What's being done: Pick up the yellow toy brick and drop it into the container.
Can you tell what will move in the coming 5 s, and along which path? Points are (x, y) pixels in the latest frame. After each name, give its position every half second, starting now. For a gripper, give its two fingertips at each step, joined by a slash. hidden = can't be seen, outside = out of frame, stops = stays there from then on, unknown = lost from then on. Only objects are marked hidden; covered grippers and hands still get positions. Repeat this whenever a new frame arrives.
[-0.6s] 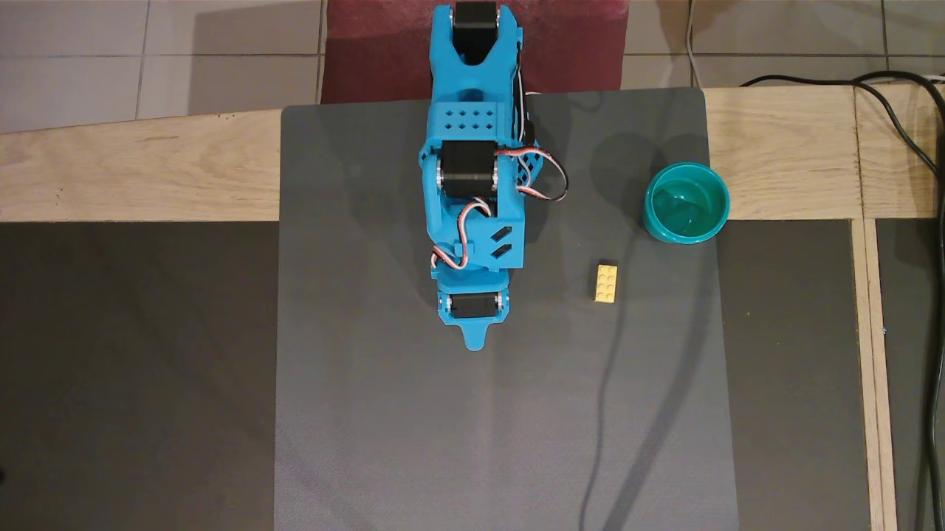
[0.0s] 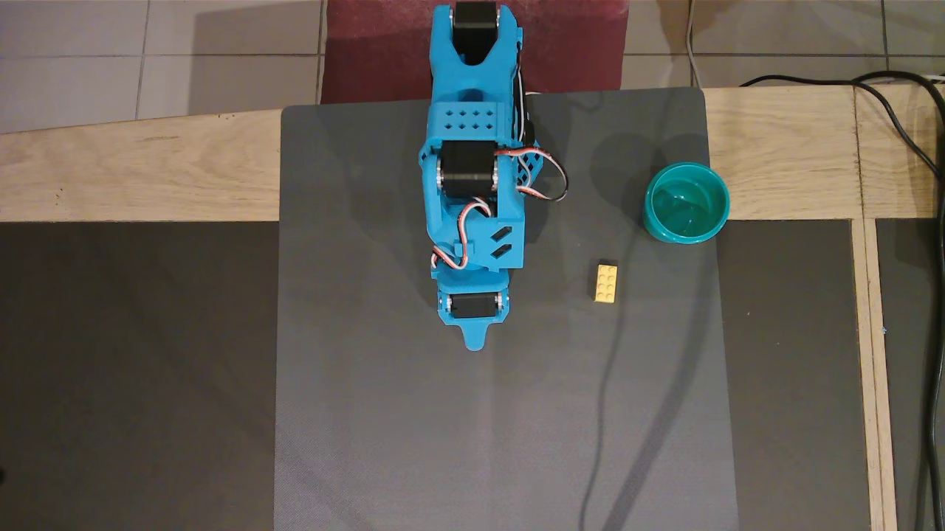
blue robot gripper: (474, 348)/(474, 339) (474, 348)/(474, 339) (474, 348)/(474, 339) (537, 327)/(533, 319) (591, 292)/(583, 288) (606, 267)/(594, 267) (617, 265)/(592, 266) (624, 272)/(585, 273) (619, 281)/(573, 279) (610, 276)/(570, 273) (600, 277)/(576, 276)

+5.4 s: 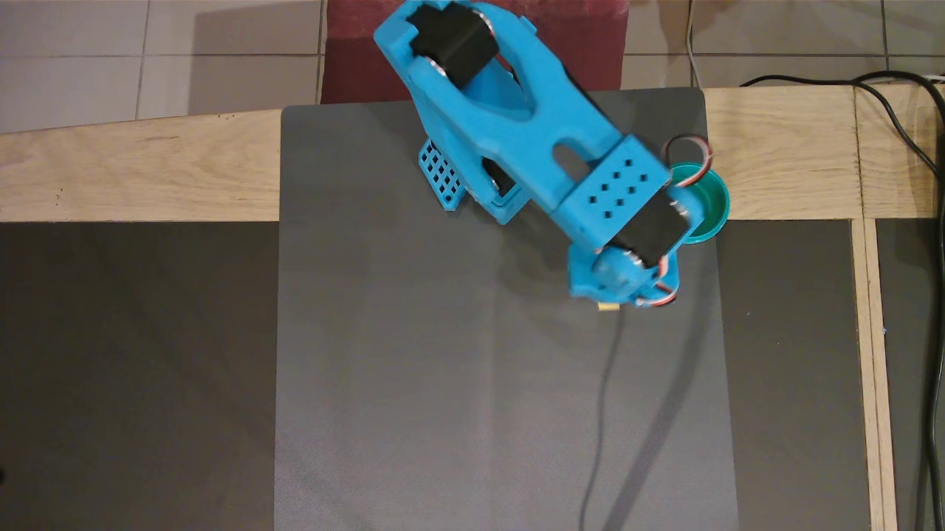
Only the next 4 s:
yellow toy brick: (608, 288) (658, 235) (707, 181) (694, 200) (673, 210) stops
blue robot gripper: (620, 282)/(596, 282) (670, 227)/(645, 230) (719, 173)/(694, 178) (728, 169)/(691, 180) (662, 226)/(634, 229) (535, 335)/(528, 321) (480, 356)/(480, 344) (486, 367)/(486, 355) (487, 367)/(487, 355)

